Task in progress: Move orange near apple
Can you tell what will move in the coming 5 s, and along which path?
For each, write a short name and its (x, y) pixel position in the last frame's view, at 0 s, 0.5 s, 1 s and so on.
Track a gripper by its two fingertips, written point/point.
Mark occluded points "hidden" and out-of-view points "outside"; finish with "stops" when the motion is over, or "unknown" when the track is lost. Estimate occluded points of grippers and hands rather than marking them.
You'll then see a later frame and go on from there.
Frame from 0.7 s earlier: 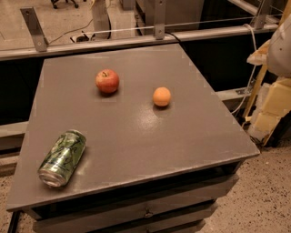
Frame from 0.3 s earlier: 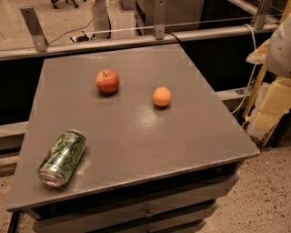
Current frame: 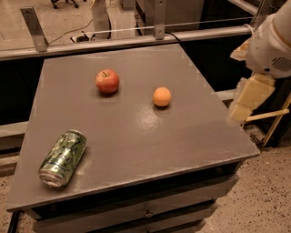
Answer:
orange: (162, 97) (162, 97) (162, 97) (162, 97) (162, 97) (163, 94) (163, 81) (159, 66) (150, 56) (140, 65) (137, 74)
robot gripper: (232, 123)/(231, 56) (192, 108)/(203, 55) (171, 105)/(187, 60) (161, 108)/(177, 68) (155, 110)/(168, 76) (157, 106)/(164, 85) (158, 93)/(162, 76) (154, 78)/(159, 60) (145, 68)/(149, 50) (135, 76)/(140, 59) (132, 85)/(137, 68)

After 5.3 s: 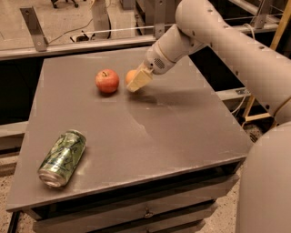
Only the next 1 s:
orange: (134, 79) (133, 84) (132, 85)
robot gripper: (130, 90)/(134, 73) (128, 96)/(134, 77) (125, 102)/(136, 73)

